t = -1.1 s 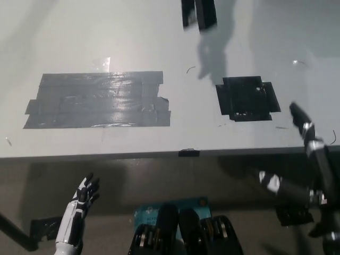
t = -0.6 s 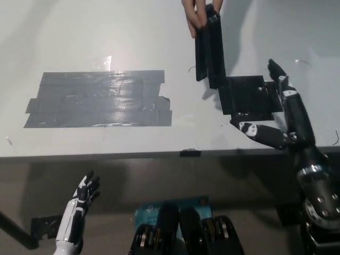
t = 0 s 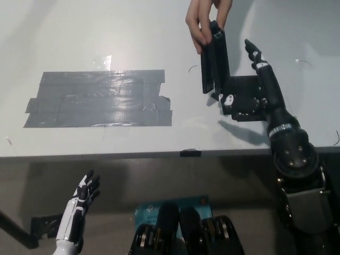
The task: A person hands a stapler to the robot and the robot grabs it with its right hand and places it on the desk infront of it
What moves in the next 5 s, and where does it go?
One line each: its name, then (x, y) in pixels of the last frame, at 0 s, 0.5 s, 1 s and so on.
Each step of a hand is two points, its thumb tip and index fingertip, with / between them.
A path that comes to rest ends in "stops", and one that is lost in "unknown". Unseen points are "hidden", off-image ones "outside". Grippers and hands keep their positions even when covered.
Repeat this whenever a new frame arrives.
black stapler: (215, 58) (220, 54) (224, 54) (222, 56) (221, 69) (230, 57) (227, 47) (211, 88) (204, 103) (206, 111) (206, 111)
left white robot hand: (84, 185)/(92, 171) (85, 183)/(93, 168) (85, 181)/(93, 165) (86, 178)/(93, 162) (86, 177)/(93, 162) (87, 175)/(95, 158) (89, 172)/(97, 155) (90, 169)/(98, 152) (91, 167)/(99, 150) (92, 165)/(99, 148) (93, 163)/(100, 145)
right black robot hand: (211, 95)/(246, 40) (204, 88)/(237, 37) (202, 89)/(234, 44) (200, 78)/(226, 36) (207, 88)/(224, 64) (215, 75)/(234, 53) (217, 71)/(232, 45) (213, 109)/(218, 82) (210, 122)/(210, 94) (216, 123)/(205, 84) (220, 109)/(206, 61)
human hand: (220, 30)/(209, 42) (222, 22)/(211, 35) (224, 22)/(213, 35) (222, 26)/(212, 37) (221, 40)/(212, 51) outside outside outside outside outside outside

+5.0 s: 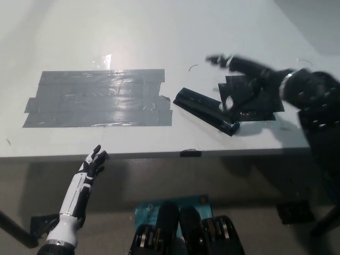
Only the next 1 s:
left white robot hand: (93, 163)/(100, 145) (93, 168)/(100, 150) (98, 186)/(109, 164)
right black robot hand: (220, 108)/(206, 59) (251, 46)/(300, 0) (251, 174)/(279, 84)

